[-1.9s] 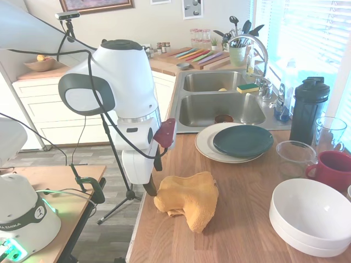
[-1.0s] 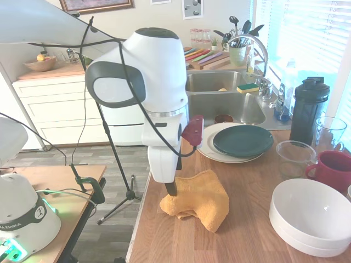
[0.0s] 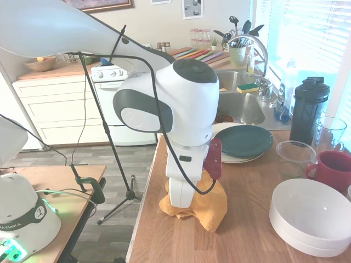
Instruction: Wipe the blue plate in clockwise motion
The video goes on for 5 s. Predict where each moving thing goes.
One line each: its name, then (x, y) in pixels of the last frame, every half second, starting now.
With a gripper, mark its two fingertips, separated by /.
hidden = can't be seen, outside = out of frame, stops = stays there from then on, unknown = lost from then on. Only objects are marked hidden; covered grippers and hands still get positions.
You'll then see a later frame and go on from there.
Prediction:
orange cloth: (196, 199) (196, 199) (196, 198) (196, 197) (196, 182) (197, 149) (207, 121) (212, 120) (223, 126) (226, 132) (224, 133)
gripper: (181, 203)/(186, 177) (181, 205)/(186, 179) (185, 204)/(188, 181) (187, 197)/(189, 187) (188, 181)/(188, 180) (190, 142)/(190, 141) (201, 108)/(201, 108) (208, 110)/(208, 110) (220, 118)/(220, 118) (225, 130)/(225, 129) (220, 127)/(219, 127)

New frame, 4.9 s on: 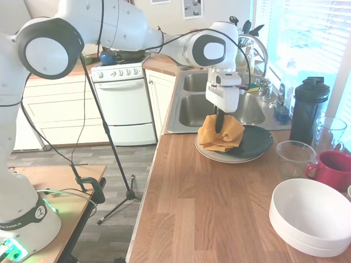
orange cloth: (220, 133) (236, 134) (249, 136) (234, 135) (219, 133) (223, 131) (239, 134) (241, 140) (221, 140) (211, 138) (204, 142)
gripper: (219, 129)/(218, 129) (232, 127)/(232, 126) (245, 134)/(245, 134) (234, 136)/(234, 135) (214, 132)/(214, 132) (218, 126)/(218, 125) (237, 130)/(237, 129) (240, 137)/(240, 137) (216, 138)/(216, 137) (209, 126)/(209, 126) (201, 131)/(201, 130)

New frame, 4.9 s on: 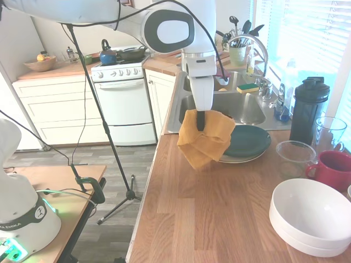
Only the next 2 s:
orange cloth: (206, 137) (199, 164) (193, 187) (191, 196) (191, 202)
gripper: (201, 127)/(201, 127) (195, 153)/(195, 152) (185, 180)/(185, 179) (183, 191)/(183, 190) (183, 199)/(183, 196)

